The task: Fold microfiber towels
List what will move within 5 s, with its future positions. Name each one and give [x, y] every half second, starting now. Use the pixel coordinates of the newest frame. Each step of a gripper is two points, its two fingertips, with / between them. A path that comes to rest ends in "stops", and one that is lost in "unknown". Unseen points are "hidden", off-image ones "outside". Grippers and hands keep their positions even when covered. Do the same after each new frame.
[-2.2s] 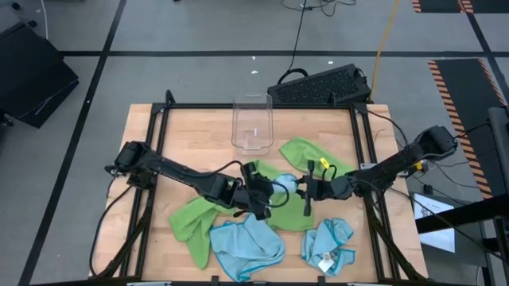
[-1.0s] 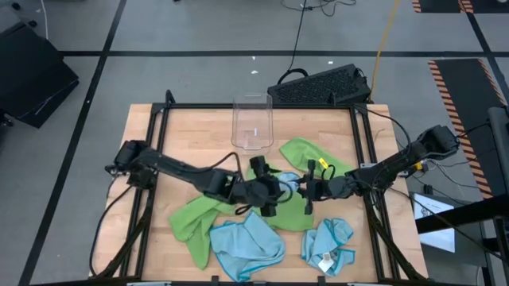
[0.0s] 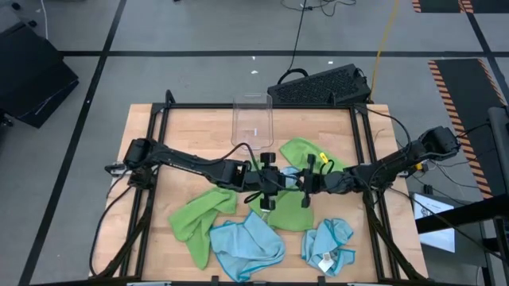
folded blue towel: [288, 176] [285, 171] [274, 144] [264, 118] [260, 114] [258, 115] [255, 117] [252, 120] stops
robot's left gripper: [284, 175]/[284, 182] [280, 171]/[280, 173] [266, 130]/[266, 132] [258, 113]/[258, 115] [255, 108]/[255, 109] [253, 110]/[253, 111] [253, 111]/[253, 116] [255, 116]/[256, 125] [259, 120]/[260, 127] [255, 113]/[255, 114] [257, 123]/[257, 124]
robot's right gripper: [284, 177]/[284, 175] [287, 174]/[288, 168] [299, 180]/[301, 167] stops

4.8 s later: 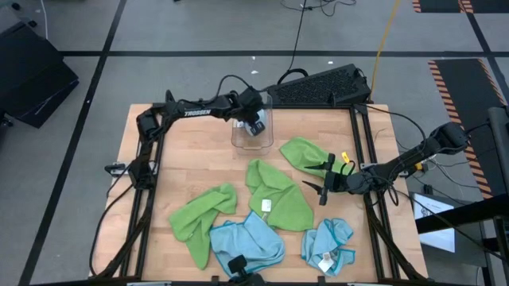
robot's left gripper: [256, 118]/[256, 118] [257, 122]/[257, 123] [250, 127]/[250, 127] [254, 153]/[254, 153] [261, 193]/[261, 193] [267, 215]/[268, 217] [266, 217]/[267, 219] [269, 231]/[270, 233] [273, 230]/[274, 232] stops
robot's right gripper: [301, 180]/[304, 167] [302, 180]/[304, 167] [302, 180]/[305, 168] [302, 189]/[303, 177] [306, 201]/[305, 190] [303, 211]/[302, 199] [292, 231]/[290, 218] [307, 240]/[304, 227] [308, 232]/[307, 224] [307, 230]/[307, 227] [307, 230]/[307, 228]

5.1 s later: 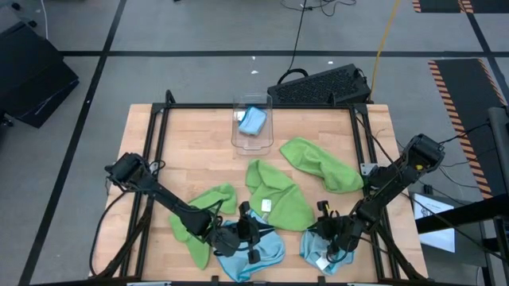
green towel with white tag: [278, 198] [278, 198] [278, 198] [278, 198] [278, 197] [276, 194] [274, 191] [268, 188] [263, 187] stops
robot's left gripper: [274, 228]/[275, 230] [274, 228]/[275, 230] [274, 226]/[274, 227] [268, 213]/[269, 214] [274, 218]/[275, 220] [292, 221]/[293, 225] [298, 205]/[300, 215] [266, 198]/[266, 198] [253, 188]/[253, 188] [251, 194]/[251, 194] [248, 195]/[249, 195]
robot's right gripper: [308, 230]/[307, 229] [308, 230]/[308, 229] [308, 231]/[308, 228] [309, 232]/[309, 231] [309, 230]/[308, 225] [304, 222]/[304, 222] [294, 213]/[294, 213] [304, 203]/[304, 198] [304, 201]/[304, 193] [307, 199]/[306, 192] [308, 199]/[307, 192]

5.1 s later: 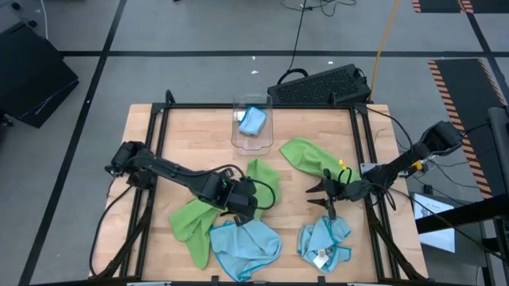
robot's left gripper: [243, 194]/[243, 194] [236, 190]/[236, 191] [249, 190]/[250, 190] [254, 191]/[254, 191] [254, 190]/[254, 191] [254, 176]/[255, 177] [253, 168]/[254, 168] [254, 164]/[254, 164] [257, 163]/[257, 164] [265, 185]/[265, 186] [262, 191]/[262, 192]

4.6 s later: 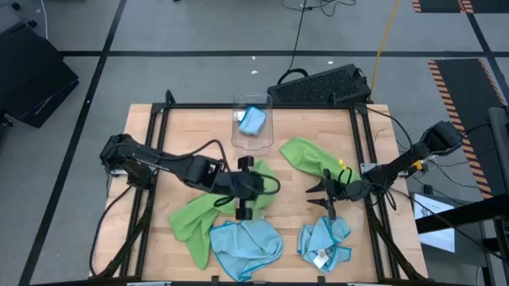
green towel with white tag: [258, 189] [261, 193] [263, 195] [264, 195] [265, 194] [267, 192] [267, 193] [272, 204] [276, 213] stops
robot's left gripper: [265, 189]/[265, 190] [261, 192]/[261, 192] [265, 193]/[265, 193] [270, 187]/[270, 187] [279, 177]/[279, 178] [282, 175]/[282, 176] [280, 189]/[280, 189] [261, 212]/[261, 213] [260, 209]/[262, 218] [259, 206]/[262, 218] [258, 224]/[260, 241]
robot's right gripper: [308, 200]/[307, 192] [308, 199]/[307, 192] [307, 198]/[306, 190] [292, 198]/[292, 190] [280, 203]/[281, 194] [276, 203]/[280, 190] [279, 194]/[279, 194] [282, 207]/[282, 207] [291, 217]/[291, 216] [295, 219]/[295, 218] [298, 217]/[298, 217]

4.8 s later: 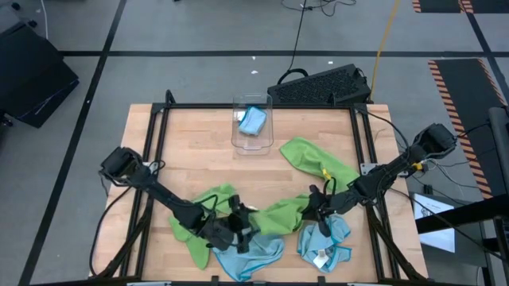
green towel with white tag: [277, 216] [275, 218] [273, 219] [272, 216] [272, 214] [273, 211] [275, 207] [276, 203] [274, 199] stops
robot's left gripper: [259, 213]/[263, 231] [260, 229]/[263, 244] [269, 250]/[267, 264] [272, 237]/[270, 249] [274, 232]/[273, 244] [276, 232]/[275, 238] [279, 223]/[279, 224] [255, 184]/[255, 184] [252, 177]/[252, 177] stops
robot's right gripper: [297, 218]/[297, 217] [297, 217]/[297, 216] [295, 213]/[294, 212] [291, 203]/[291, 202] [291, 201]/[291, 201] [291, 201]/[291, 201] [291, 201]/[291, 200] [294, 201]/[296, 192] [292, 221]/[294, 211] [287, 235]/[290, 228] [295, 219]/[300, 212]

